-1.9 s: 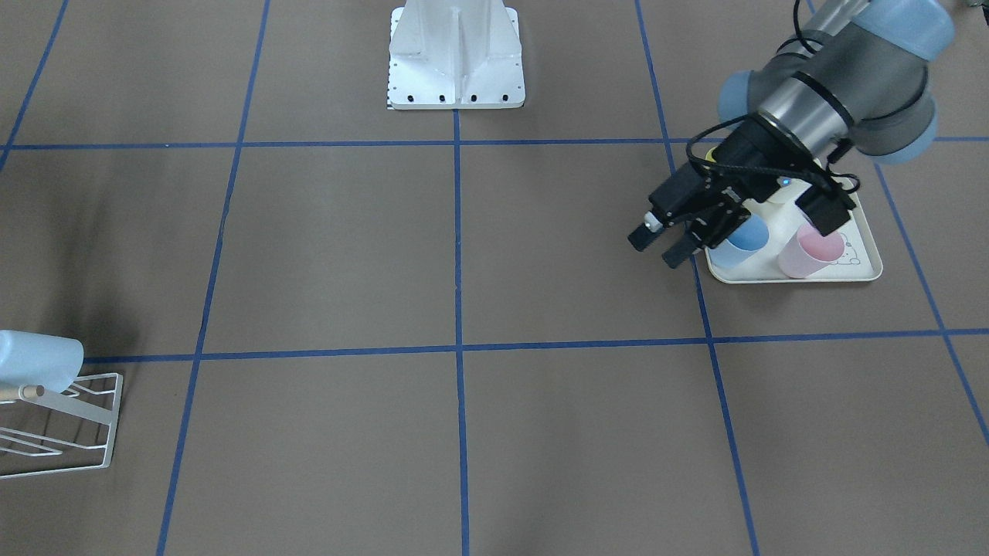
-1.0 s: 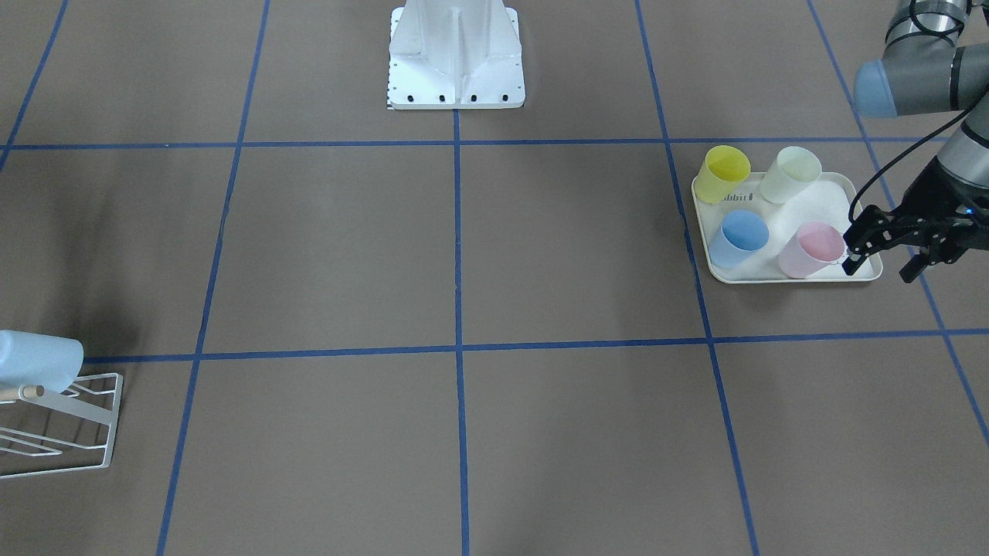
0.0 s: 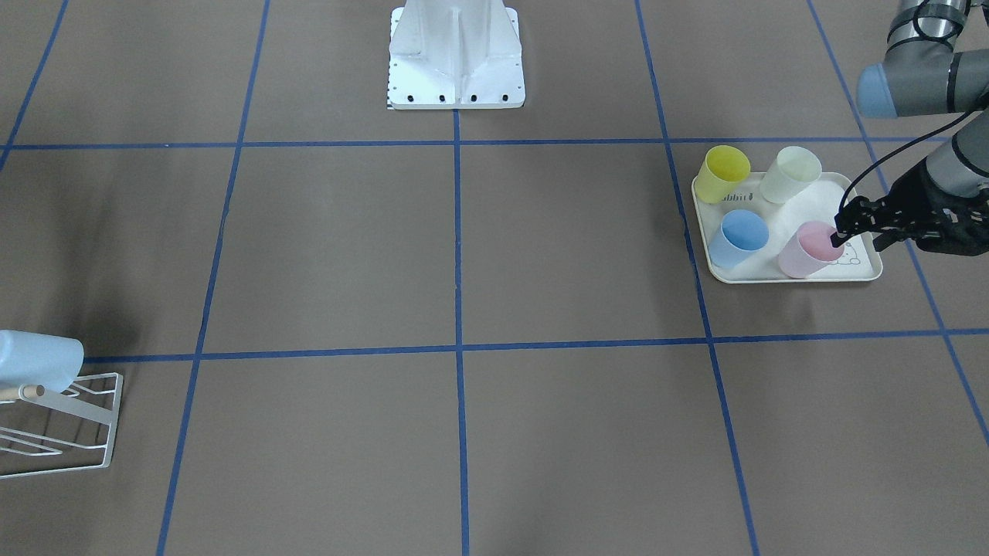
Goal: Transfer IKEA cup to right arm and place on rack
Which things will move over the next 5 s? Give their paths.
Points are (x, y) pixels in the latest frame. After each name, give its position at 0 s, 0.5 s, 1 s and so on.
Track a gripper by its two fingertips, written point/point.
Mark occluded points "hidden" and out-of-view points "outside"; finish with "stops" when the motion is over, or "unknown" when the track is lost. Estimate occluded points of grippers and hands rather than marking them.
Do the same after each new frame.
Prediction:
pink cup: (810, 250) (810, 250) (838, 243) (863, 233) (809, 219) (756, 204) (656, 163) (542, 116) (448, 70) (442, 29) (432, 16)
robot's left gripper: (875, 247)/(832, 242) (852, 249)/(820, 245) (829, 241)/(827, 241) (894, 232)/(893, 232) (898, 220)/(896, 220) (799, 202)/(798, 202) (616, 178)/(615, 178) (492, 128)/(491, 128) (466, 77)/(466, 76) (457, 34)/(457, 33) (451, 6)/(451, 5)
robot's right gripper: outside outside outside outside (21, 280)/outside (120, 258)/(73, 268) (216, 226)/(183, 239) (297, 160)/(287, 182) (316, 63)/(322, 109) outside/(375, 44) outside/(396, 25)

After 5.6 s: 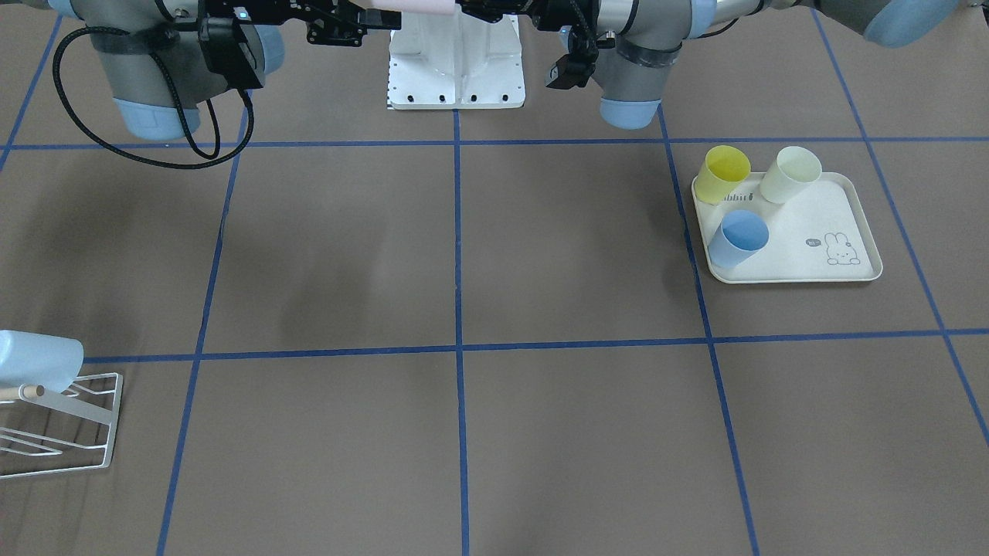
pink cup: (419, 0) (418, 0) (396, 19) (356, 53) (291, 105) (140, 216) (65, 272) hidden hidden hidden hidden
robot's left gripper: outside outside (441, 3)/outside (503, 41)/(525, 7) (532, 73)/(557, 39) (531, 85)/(554, 54) (528, 94)/(551, 65) (528, 103)/(549, 76) (527, 110)/(548, 85) (527, 115)/(547, 91) (527, 117)/(545, 94)
robot's right gripper: outside/(402, 21) outside/(407, 13) outside/(406, 9) outside/(387, 31) (274, 104)/(277, 140) (126, 216)/(114, 241) outside outside outside outside outside

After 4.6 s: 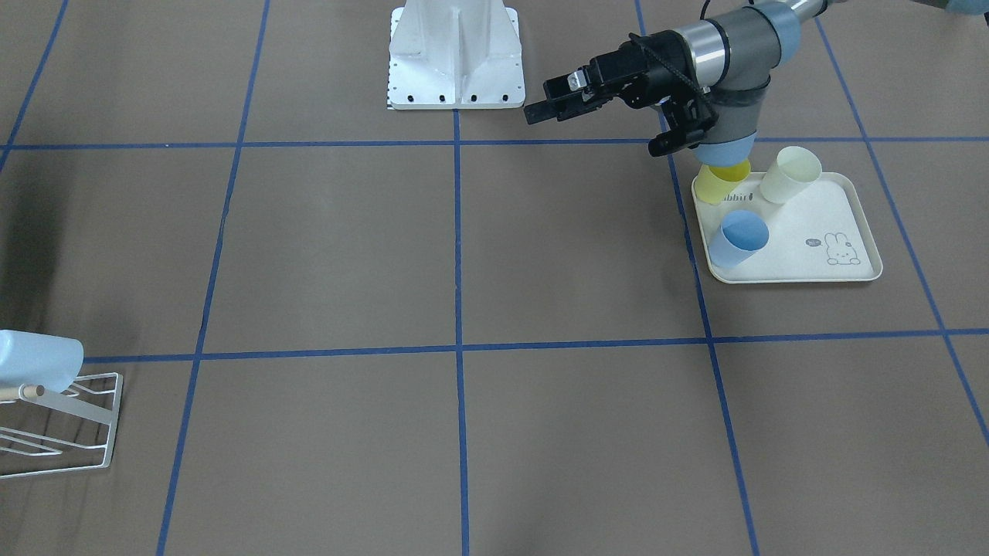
robot's left gripper: (527, 116)/(547, 92) (526, 117)/(545, 94) (524, 116)/(542, 94) (523, 116)/(541, 93) (522, 116)/(541, 93) (523, 116)/(541, 94) (530, 141)/(543, 113) (585, 225)/(578, 199) (711, 286)/(683, 276) (815, 277)/(781, 268) (848, 232)/(813, 224)

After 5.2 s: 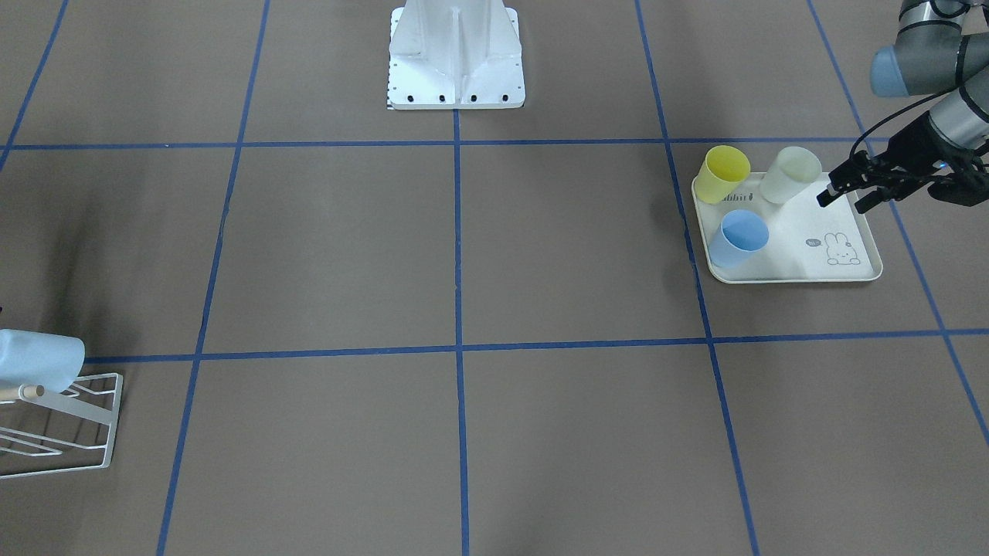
pale greenish-white cup: (790, 175) (790, 175) (790, 175) (800, 171) (823, 169) (834, 184) (810, 189) (657, 153) (505, 117) (465, 88) (439, 60)
robot's left gripper: (853, 213)/(818, 206) (846, 179)/(811, 173) (828, 174)/(796, 168) (807, 174)/(803, 173) (858, 163)/(857, 162) (891, 170)/(890, 170) (844, 199)/(843, 198) (674, 213)/(674, 212) (508, 129)/(508, 128) (461, 81)/(461, 80) (434, 60)/(434, 59)
robot's right gripper: outside (3, 315)/outside (3, 315)/outside (4, 314)/outside (22, 312)/outside (98, 304)/(41, 325) (186, 273)/(144, 292) (253, 220)/(225, 247) (326, 143)/(316, 181) (370, 44)/(378, 92) (390, 9)/(400, 62)

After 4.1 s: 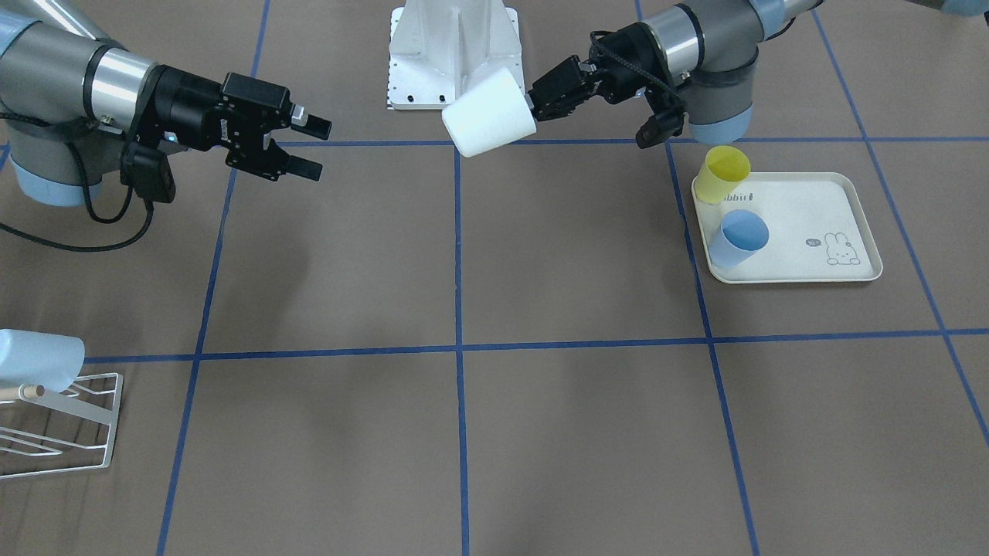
pale greenish-white cup: (488, 113) (462, 85) (436, 57) (413, 32) (413, 30) (353, 100) (273, 184) (127, 302) (8, 398) hidden hidden
robot's left gripper: (501, 121)/(501, 120) (456, 78)/(456, 77) (432, 58)/(433, 57) (425, 41)/(426, 40) (425, 41)/(426, 32) (434, 49)/(440, 29) (454, 85)/(460, 63) (461, 110)/(464, 90) (462, 121)/(464, 102) (460, 126)/(462, 108) (459, 127)/(460, 110)
robot's right gripper: (331, 133)/(323, 172) (374, 35)/(383, 84) (391, 8)/(401, 61) (394, 12)/(404, 63) (401, 15)/(408, 51) (375, 29)/(384, 66) (269, 181)/(267, 212) (114, 311)/(85, 332) outside outside outside

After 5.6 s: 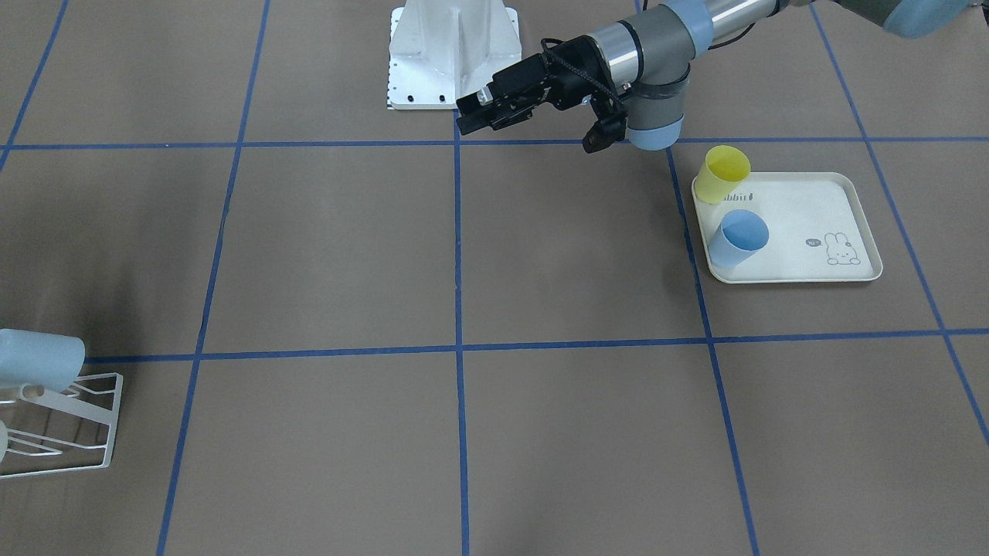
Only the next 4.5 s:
pale greenish-white cup: (0, 443) (10, 447) (20, 451) stops
robot's left gripper: (459, 128)/(460, 110) (459, 127)/(460, 109) (474, 142)/(473, 115) (612, 180)/(600, 155) (724, 197)/(696, 180) (774, 186)/(741, 179) (760, 173)/(722, 173) (761, 173)/(726, 175) (759, 169)/(727, 171) (744, 165)/(743, 165)
robot's right gripper: outside outside (1, 419)/outside (25, 395)/outside (61, 368)/outside (75, 363)/(3, 366) (78, 358)/(7, 361) stops

